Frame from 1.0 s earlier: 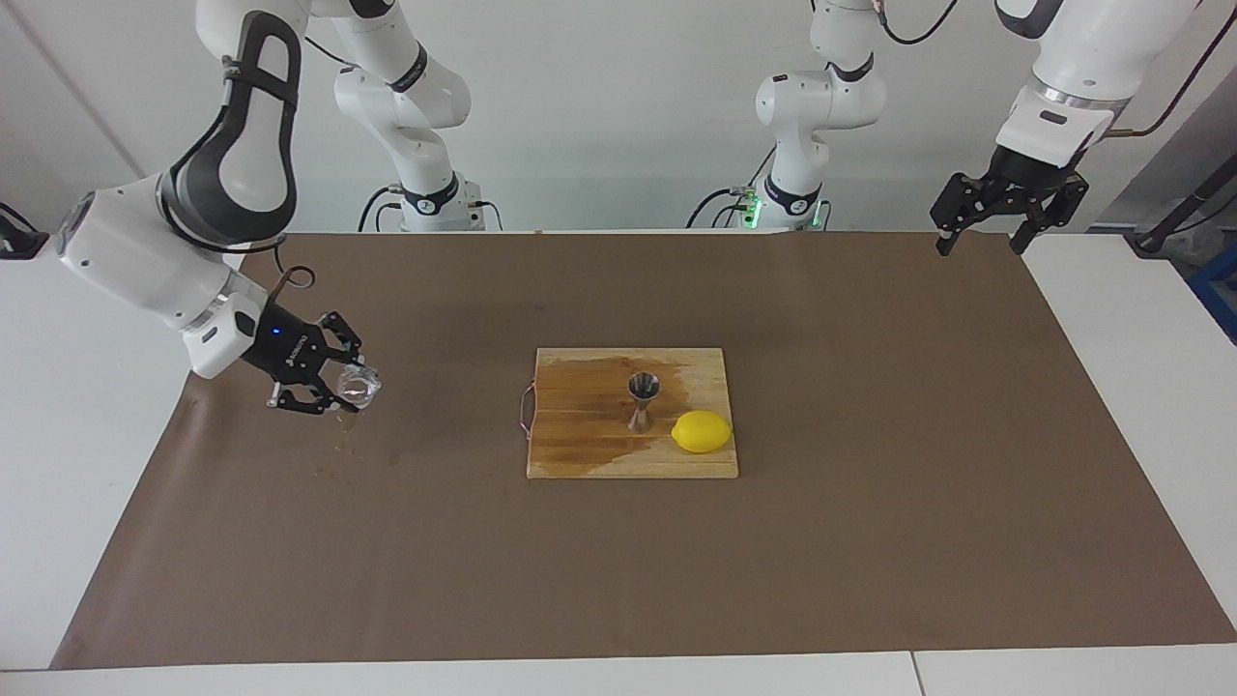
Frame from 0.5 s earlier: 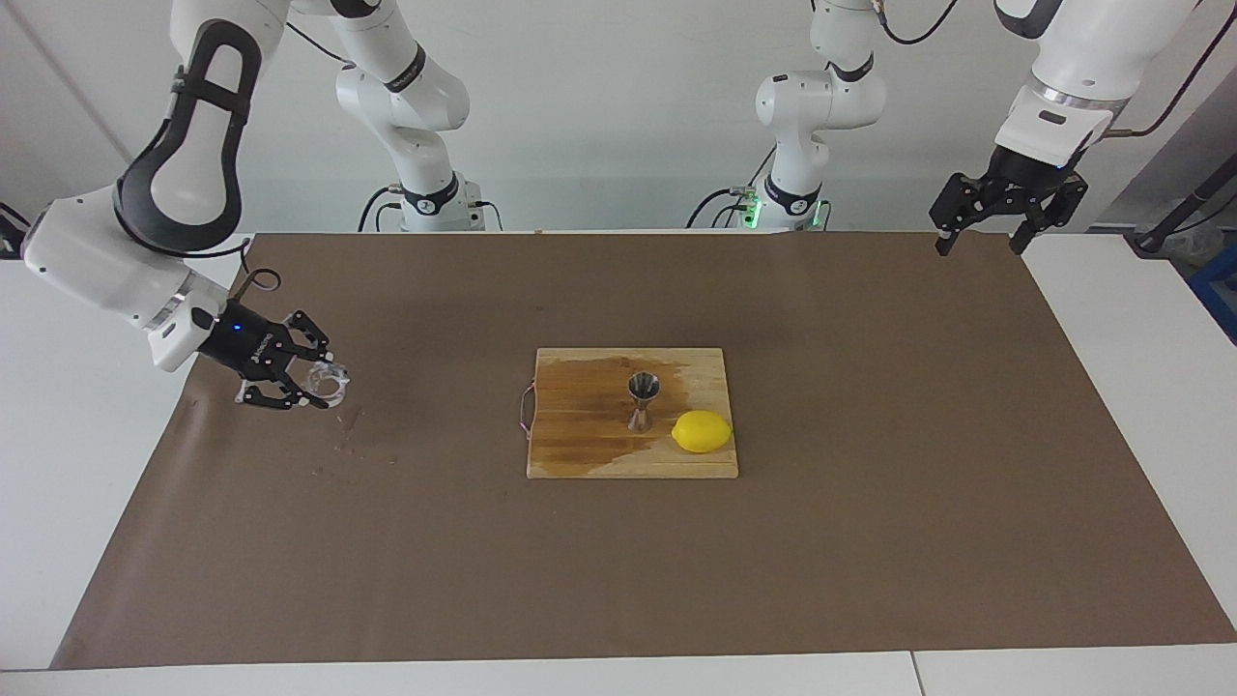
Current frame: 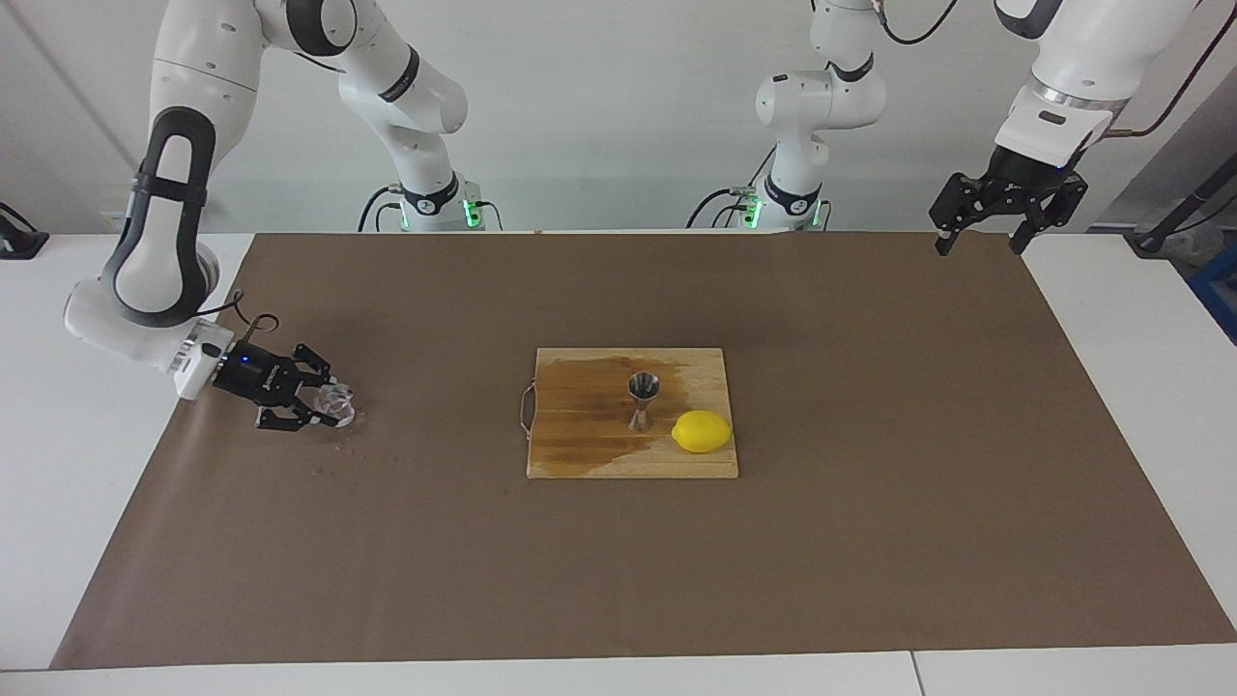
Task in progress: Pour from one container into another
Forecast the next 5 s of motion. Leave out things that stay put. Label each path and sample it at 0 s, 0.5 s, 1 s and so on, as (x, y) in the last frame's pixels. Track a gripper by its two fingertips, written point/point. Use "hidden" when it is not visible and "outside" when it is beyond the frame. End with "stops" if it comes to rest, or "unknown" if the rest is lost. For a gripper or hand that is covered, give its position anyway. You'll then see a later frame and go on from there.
robot's right gripper: (339, 422)/(350, 397) (343, 417)/(352, 393) (338, 419)/(348, 395) (323, 435)/(346, 388) (323, 437)/(364, 383) (345, 428)/(402, 380) (329, 391)/(400, 360) (271, 304)/(346, 292) (247, 255)/(317, 258) (244, 248)/(314, 253) (243, 238)/(316, 243)

